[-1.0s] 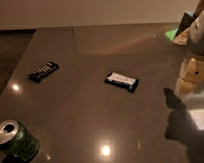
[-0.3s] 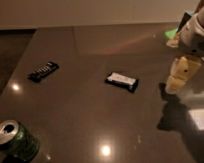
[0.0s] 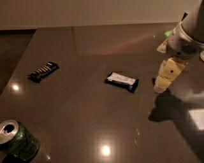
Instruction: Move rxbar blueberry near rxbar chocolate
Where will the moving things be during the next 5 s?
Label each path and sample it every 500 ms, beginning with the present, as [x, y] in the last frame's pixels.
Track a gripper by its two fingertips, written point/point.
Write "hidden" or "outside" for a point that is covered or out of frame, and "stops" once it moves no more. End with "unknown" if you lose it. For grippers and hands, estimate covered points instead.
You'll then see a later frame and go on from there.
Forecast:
blue and white snack bar: [122, 82] [122, 82] [122, 82] [122, 82] [122, 82] [121, 82] [118, 82] [113, 78] [104, 70] [91, 65] [78, 63]
robot gripper: [157, 91]/[157, 50] [144, 94]/[146, 55] [135, 97]/[137, 59] [127, 100]/[130, 63] [122, 100]/[124, 67] [121, 94]/[122, 75] [120, 89]/[120, 78] [114, 83]/[115, 74] [106, 74]/[107, 66] [93, 69]/[94, 61] [79, 67]/[80, 59]

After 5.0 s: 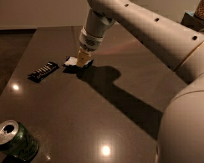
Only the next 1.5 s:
blue and white snack bar: [78, 63] [71, 63] [70, 67] [72, 69]
robot gripper: [79, 67]/[80, 59] [72, 67]/[73, 60] [69, 70]/[71, 58] [68, 72]/[71, 56]

